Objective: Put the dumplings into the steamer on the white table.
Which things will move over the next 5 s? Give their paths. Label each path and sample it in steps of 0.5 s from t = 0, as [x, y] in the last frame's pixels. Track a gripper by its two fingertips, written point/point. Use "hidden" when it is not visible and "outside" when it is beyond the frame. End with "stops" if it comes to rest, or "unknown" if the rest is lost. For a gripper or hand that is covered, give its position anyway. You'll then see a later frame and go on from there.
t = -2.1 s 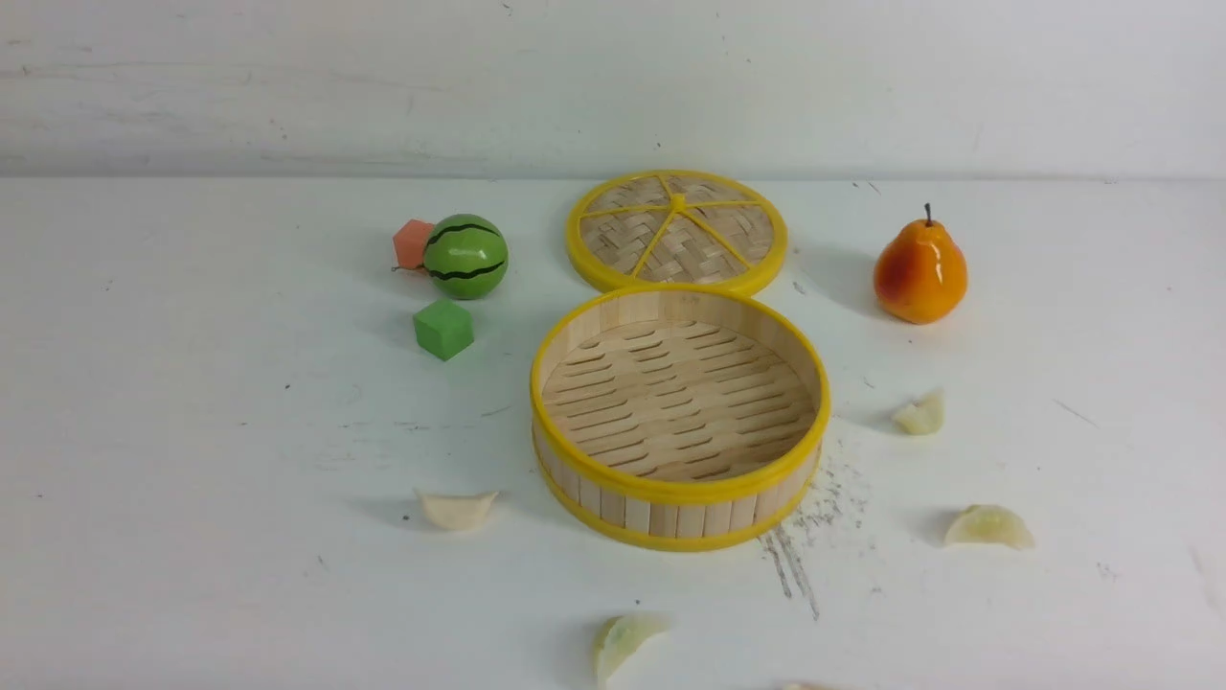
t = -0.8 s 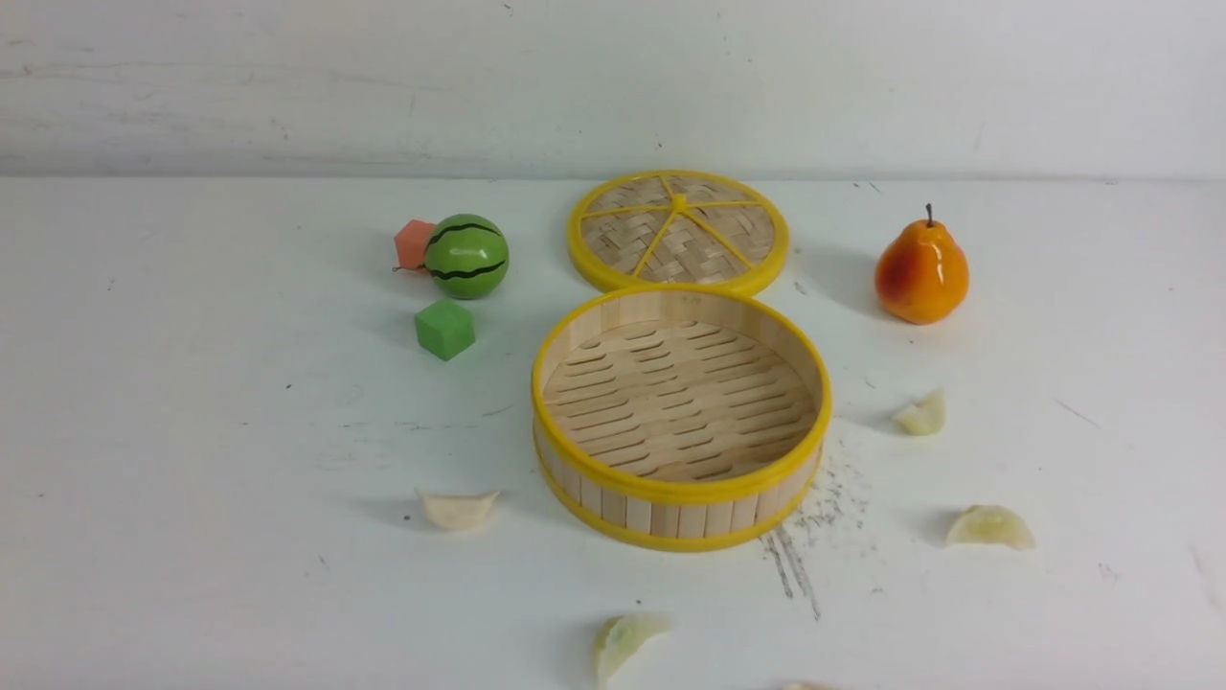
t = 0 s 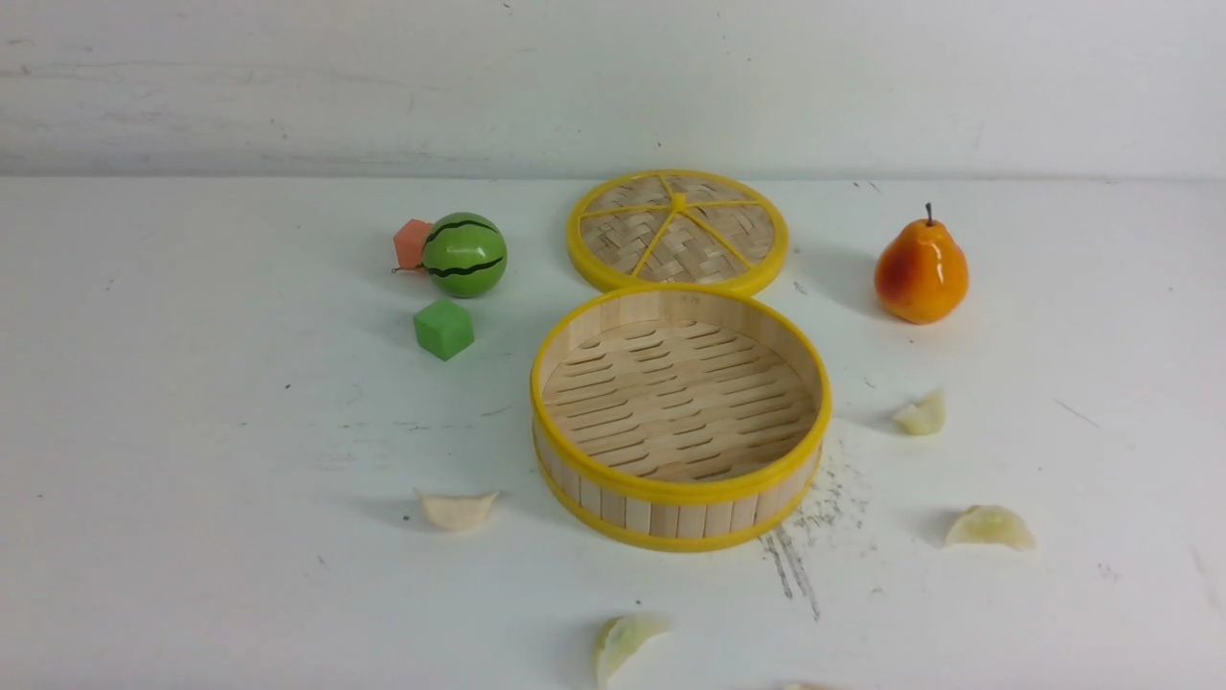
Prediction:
white dumpling: [458, 510] [458, 510] [458, 510] [458, 510] [458, 510] [455, 511] [451, 511] [478, 526] stops
robot's left gripper: outside outside/[88, 667] [14, 611]/[25, 607] [46, 569]/[46, 569] [282, 491]/[320, 492] [392, 520]/[476, 492] [433, 518]/[482, 497] [466, 451]/[466, 451] [429, 448]/[429, 448] [470, 474]/[505, 508] [478, 496]/[522, 543]
robot's right gripper: outside outside outside [1116, 438]/[1116, 438] [964, 527]/[965, 526] [978, 522]/[980, 521] [980, 515]/[983, 513] [979, 515]/[983, 512] [978, 521]/[983, 518] stops

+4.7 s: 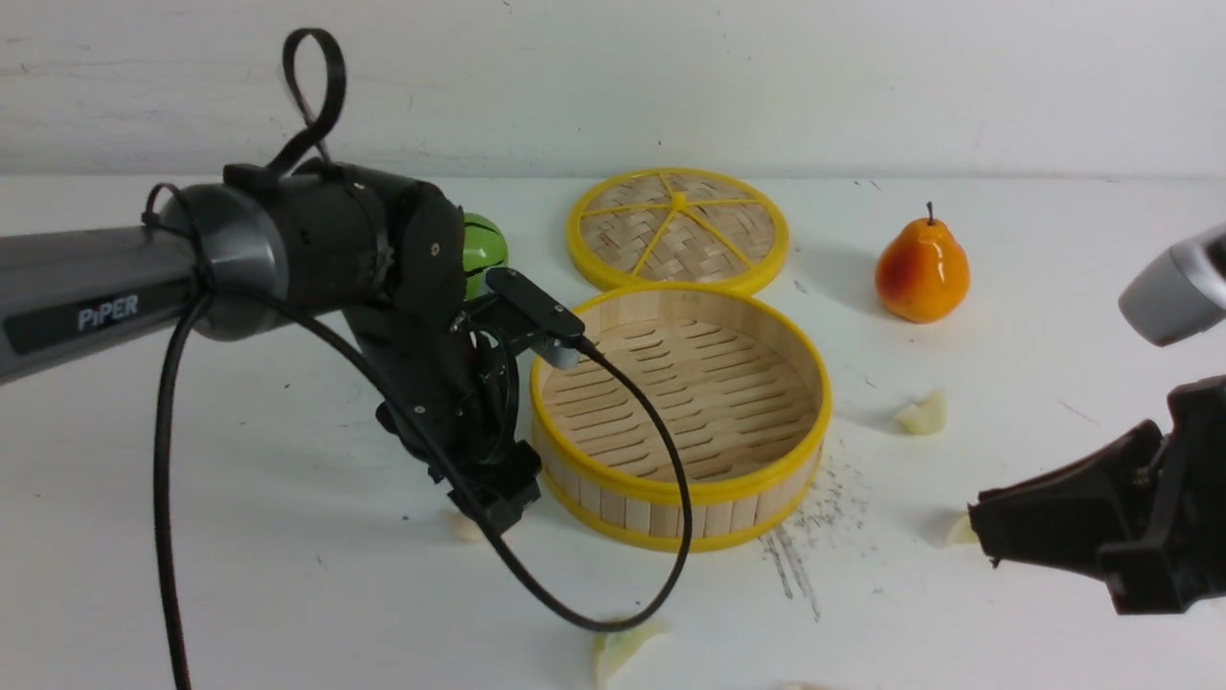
white dumpling: [481, 519] [474, 522] [541, 480] [646, 414] [729, 361] stops
pale green dumpling: [626, 644] [626, 644] [626, 644] [626, 644] [626, 644] [626, 644] [626, 644] [626, 644] hidden [674, 342] [674, 360]
robot's left gripper: [462, 470]/[510, 523] [479, 518]/[511, 550] [608, 330]/[643, 342] [731, 346]/[765, 351] [685, 330]/[764, 344] [608, 230]/[696, 253] [486, 579]/[562, 627] [586, 603]/[648, 664] [621, 596]/[647, 618] [649, 314]/[680, 318] [663, 358]/[691, 361]
robot's right gripper: [976, 528]/[983, 523] [976, 530]/[984, 524] [981, 522]/[990, 515] [1081, 532]/[1090, 518] [1065, 547]/[1074, 530] [1070, 572]/[1080, 550] [1101, 566]/[1114, 544] [1100, 558]/[1115, 537] [1104, 561]/[1121, 537] [1106, 582]/[1123, 555] [1114, 610]/[1133, 581]

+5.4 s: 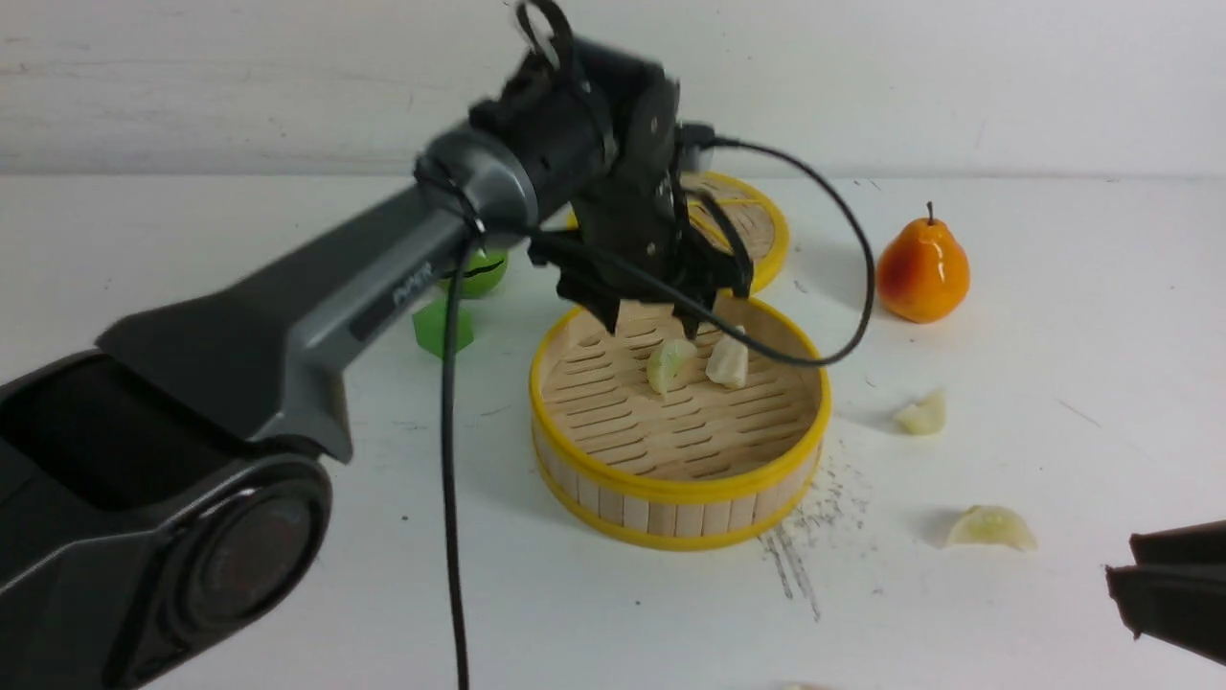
white dumpling: [805, 686] [805, 686] [805, 686] hidden [839, 657] [757, 550] [675, 442] [626, 378] stops
robot's left gripper: [624, 307]/[697, 319] outside [190, 487]/[190, 487] [61, 663]/[61, 663] [50, 640]/[50, 640] [50, 641]/[50, 641] [37, 658]/[39, 659] [41, 670]/[46, 673] [45, 667]/[53, 670] [58, 646]/[67, 650] [42, 664]/[54, 669]
robot's right gripper: [1114, 595]/[1134, 566] [1019, 576]/[1019, 574] outside/[872, 678] outside/[853, 659] [799, 660]/[823, 631] [607, 349]/[640, 335] [593, 374]/[634, 362] [645, 261]/[708, 229] [918, 368]/[990, 355] [895, 399]/[956, 419] [877, 405]/[929, 425]

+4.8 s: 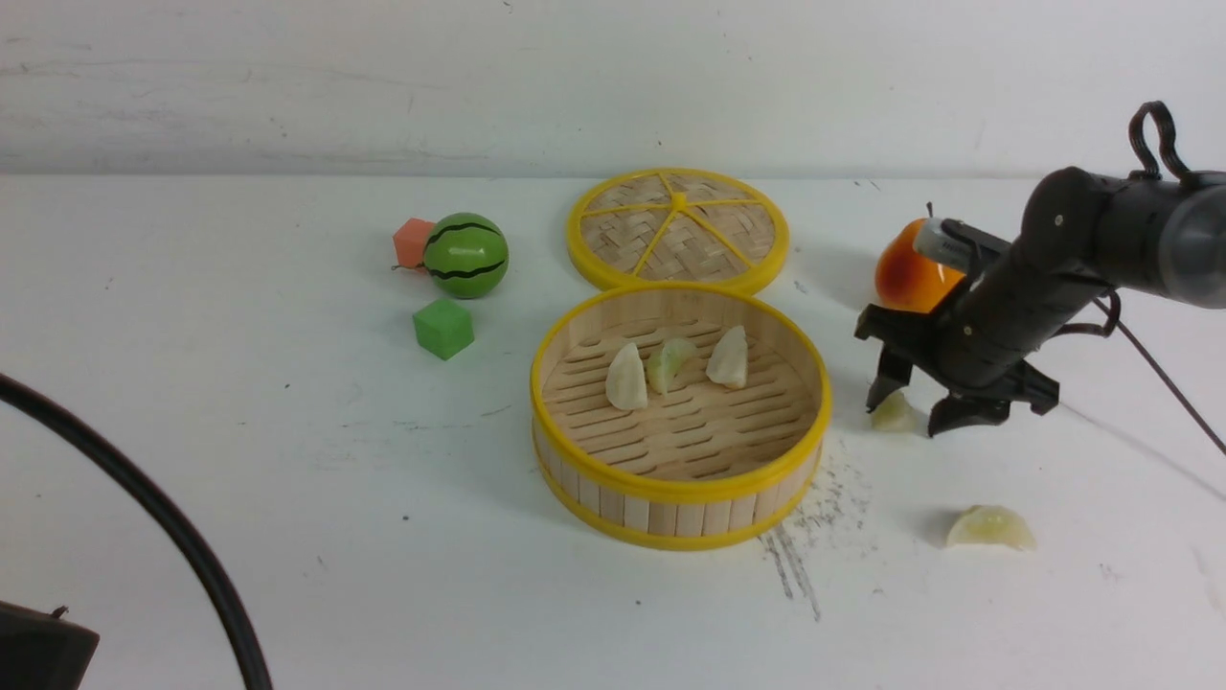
pale green dumpling: [895, 412] [914, 418] [885, 336] [726, 377] [648, 446] stops
pale green dumpling: [989, 527] [989, 527] [989, 527] [989, 527] [989, 527] [989, 527] [989, 527] [990, 533] [998, 544] [811, 438] [735, 423]
robot's left gripper: [53, 649]/[64, 653] [39, 667]/[53, 673] [48, 680]/[64, 687] [54, 676]/[70, 683] [51, 679]/[69, 688] [48, 681]/outside [48, 680]/outside [48, 680]/outside [50, 676]/[73, 688] [52, 670]/[78, 682] outside
robot's right gripper: [872, 402]/[929, 426] [895, 426]/[932, 435] [905, 372]/[938, 374] [645, 382]/[678, 373] [619, 443]/[673, 428] [865, 302]/[933, 259] [1015, 515]/[1081, 488] [961, 538]/[1005, 500] [964, 537]/[984, 519] [759, 368]/[786, 353] [704, 437]/[740, 424]

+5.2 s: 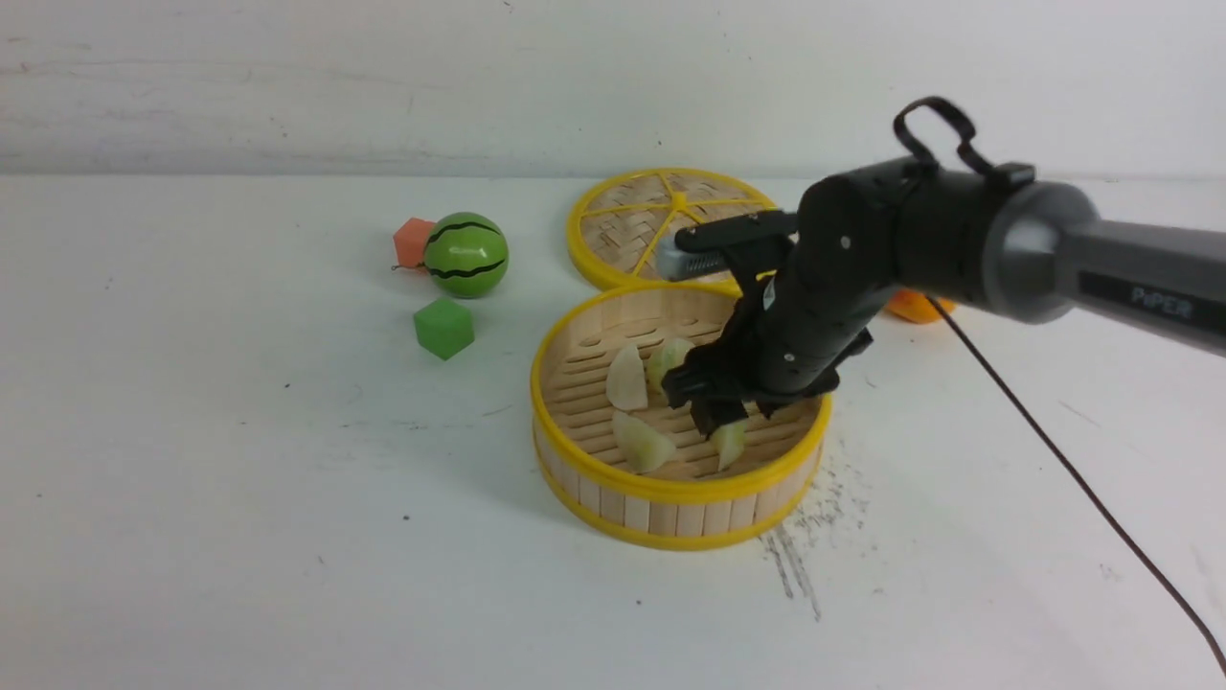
robot's right gripper: [699, 420]/[755, 402] [830, 221]/[847, 217] [1024, 268]/[1024, 268] [1075, 271]/[1076, 271] [1079, 324]/[1082, 322] outside outside stops

